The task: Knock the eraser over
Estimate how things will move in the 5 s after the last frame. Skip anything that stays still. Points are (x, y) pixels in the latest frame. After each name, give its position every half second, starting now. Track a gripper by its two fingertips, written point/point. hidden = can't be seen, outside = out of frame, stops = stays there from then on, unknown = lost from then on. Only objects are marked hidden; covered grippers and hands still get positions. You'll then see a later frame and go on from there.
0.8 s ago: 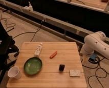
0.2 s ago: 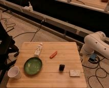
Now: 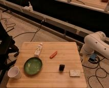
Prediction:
robot's right gripper: (84, 62)/(81, 52) (84, 62)/(81, 52) (84, 61)/(82, 54) (82, 58)/(82, 57) (78, 59)/(78, 58) (78, 61)/(78, 60) (78, 62)/(77, 61) (75, 67)/(75, 66) (72, 68)/(72, 67) (70, 67)/(70, 66) (65, 68)/(65, 67)

